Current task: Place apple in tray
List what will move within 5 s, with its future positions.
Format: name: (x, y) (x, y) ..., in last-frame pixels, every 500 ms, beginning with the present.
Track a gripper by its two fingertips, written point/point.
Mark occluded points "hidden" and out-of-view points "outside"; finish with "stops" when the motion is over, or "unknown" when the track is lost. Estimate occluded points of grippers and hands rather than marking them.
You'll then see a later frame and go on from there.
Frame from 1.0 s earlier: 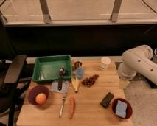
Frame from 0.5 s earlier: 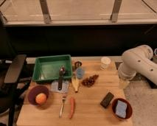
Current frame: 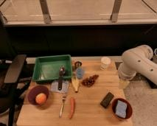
robot's right gripper: (120, 90)/(117, 75) (120, 90)/(117, 75) (119, 87)/(114, 73) (104, 87)/(97, 73) (95, 88)/(87, 74) (94, 88)/(86, 74) (79, 88)/(71, 75) (60, 90)/(52, 78) (59, 90)/(50, 78) (55, 90)/(46, 79) (48, 94)/(38, 84)

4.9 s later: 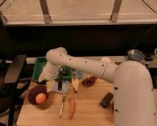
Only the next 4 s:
red-yellow apple: (41, 99) (41, 99) (41, 99) (40, 99) (40, 97) (42, 91) (50, 78) (47, 73) (45, 70)
robot's right gripper: (49, 93)/(39, 82) (44, 99)/(34, 89) (43, 102)/(33, 92) (44, 103)/(35, 94) (40, 101)/(37, 97) (42, 91)/(41, 91) (52, 76)/(51, 76) (50, 68)/(49, 67) (47, 75)/(42, 66)

